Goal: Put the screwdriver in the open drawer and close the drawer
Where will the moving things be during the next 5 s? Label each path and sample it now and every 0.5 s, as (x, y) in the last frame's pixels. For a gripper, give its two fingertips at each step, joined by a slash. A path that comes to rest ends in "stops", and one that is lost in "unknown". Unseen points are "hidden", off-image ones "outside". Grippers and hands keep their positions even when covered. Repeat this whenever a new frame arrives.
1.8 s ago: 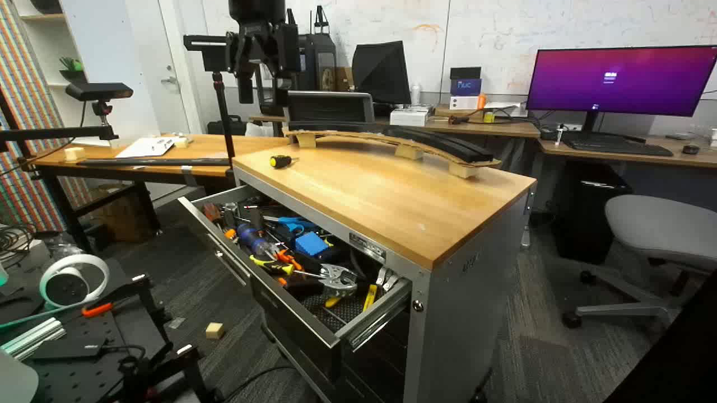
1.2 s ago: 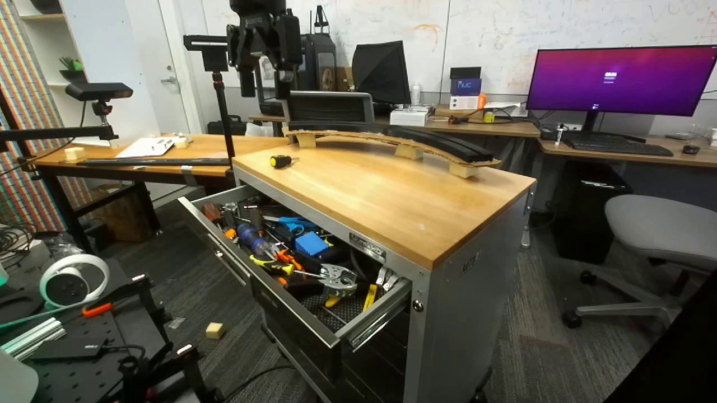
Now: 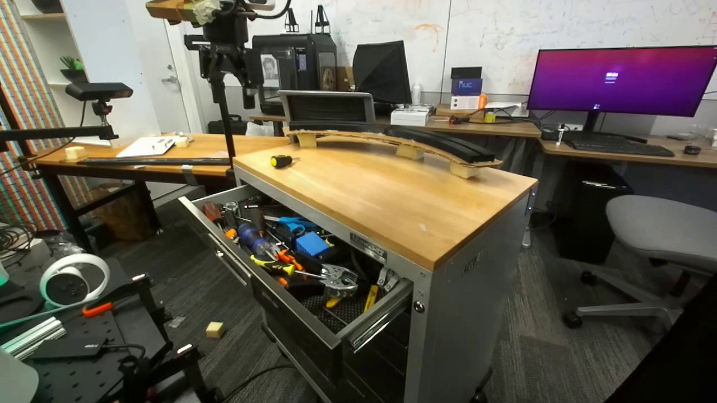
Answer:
black and yellow screwdriver: (282, 161) (282, 161) (282, 161) (282, 161) (282, 161) (278, 161) (268, 160) (268, 161) (268, 161) (262, 162) (251, 173)
gripper: (249, 109)/(220, 103) (280, 119)/(252, 120) (272, 151)/(249, 145) (255, 161)/(234, 151) (278, 150)/(254, 148) (292, 154)/(276, 156) (273, 171)/(253, 166) (273, 168)/(254, 163) (275, 163)/(254, 158) (273, 162)/(260, 160) (256, 165)/(248, 164)

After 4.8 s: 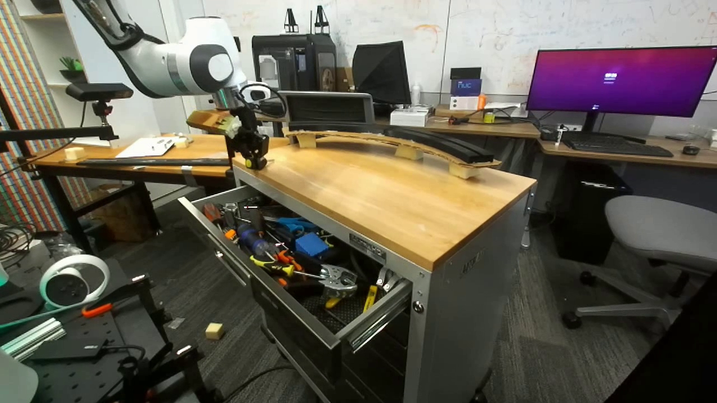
black and yellow screwdriver: (255, 163) (245, 187) (234, 210) (235, 212) (236, 214) (236, 216) (236, 216) (240, 215) (250, 212) (261, 206) (264, 205)
black metal tool drawer: (290, 265) (290, 265) (290, 265) (290, 265) (290, 265) (290, 265) (290, 265) (294, 263) (304, 259) (314, 253) (317, 252)
gripper: (262, 167)/(253, 166) (255, 155)/(245, 153) (244, 157)/(225, 152) (233, 167)/(208, 162) (192, 216)/(175, 210) (190, 254)/(181, 246) (208, 259)/(207, 258) (223, 257)/(222, 257) (229, 243)/(227, 244) (236, 233)/(234, 234) (239, 244)/(238, 245)

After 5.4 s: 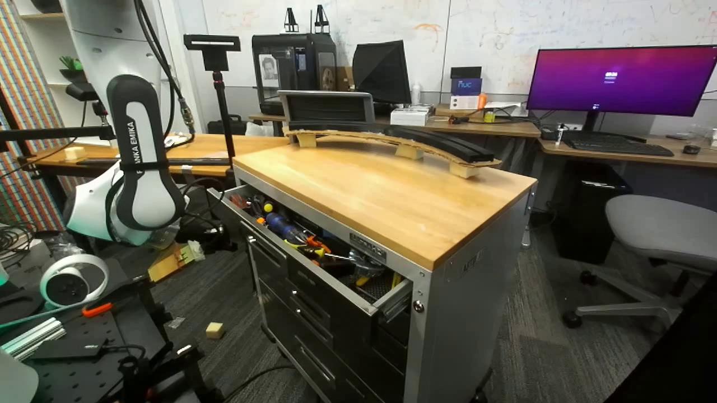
black metal tool drawer: (317, 252) (317, 252) (321, 249) (328, 246) (330, 245) (332, 244) (335, 242) (349, 236) stops
gripper: (235, 247)/(233, 248) (241, 263)/(239, 264) (247, 252)/(245, 252) (250, 242)/(249, 243) (238, 229)/(237, 229) (242, 229)/(241, 229) (243, 234)/(241, 234) (266, 229)/(265, 229) (264, 226)/(262, 226) (261, 209)/(257, 209) (259, 172)/(248, 172)

